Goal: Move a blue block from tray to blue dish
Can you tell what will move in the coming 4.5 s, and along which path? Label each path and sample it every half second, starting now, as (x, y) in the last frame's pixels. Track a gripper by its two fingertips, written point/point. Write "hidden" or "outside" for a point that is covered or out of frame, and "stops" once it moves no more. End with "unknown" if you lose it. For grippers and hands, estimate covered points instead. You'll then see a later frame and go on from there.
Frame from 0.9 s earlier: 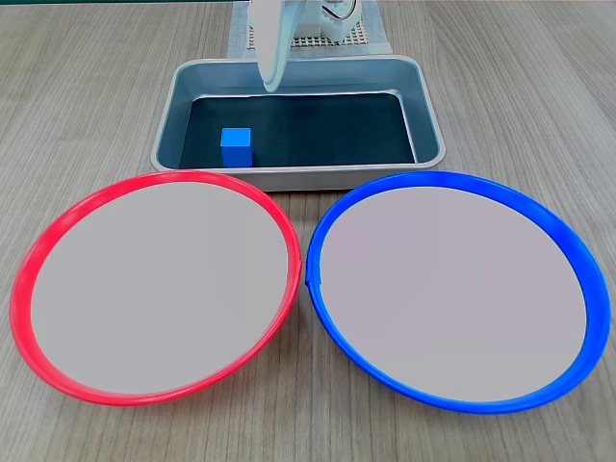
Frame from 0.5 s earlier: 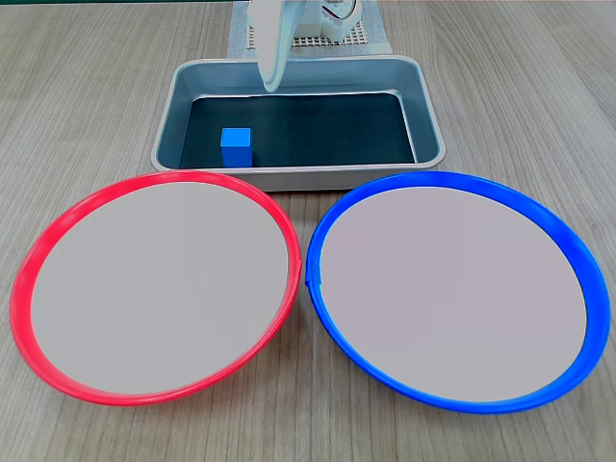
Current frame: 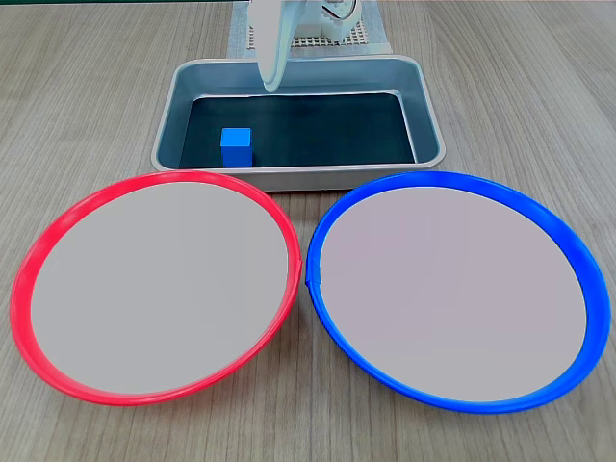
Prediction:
blue block: (237, 147) (237, 147) (237, 147) (237, 147) (280, 165) (353, 194) (418, 236) (454, 310) (475, 313) (475, 313)
white robot gripper: (269, 85)/(271, 91) (257, 81)/(260, 87) (239, 107)/(261, 113) (220, 134)/(261, 140) (263, 164)/(298, 166) (346, 197)/(359, 193) (415, 232)/(409, 221) (404, 223)/(396, 208) (314, 51)/(315, 56) (295, 87)/(298, 93)

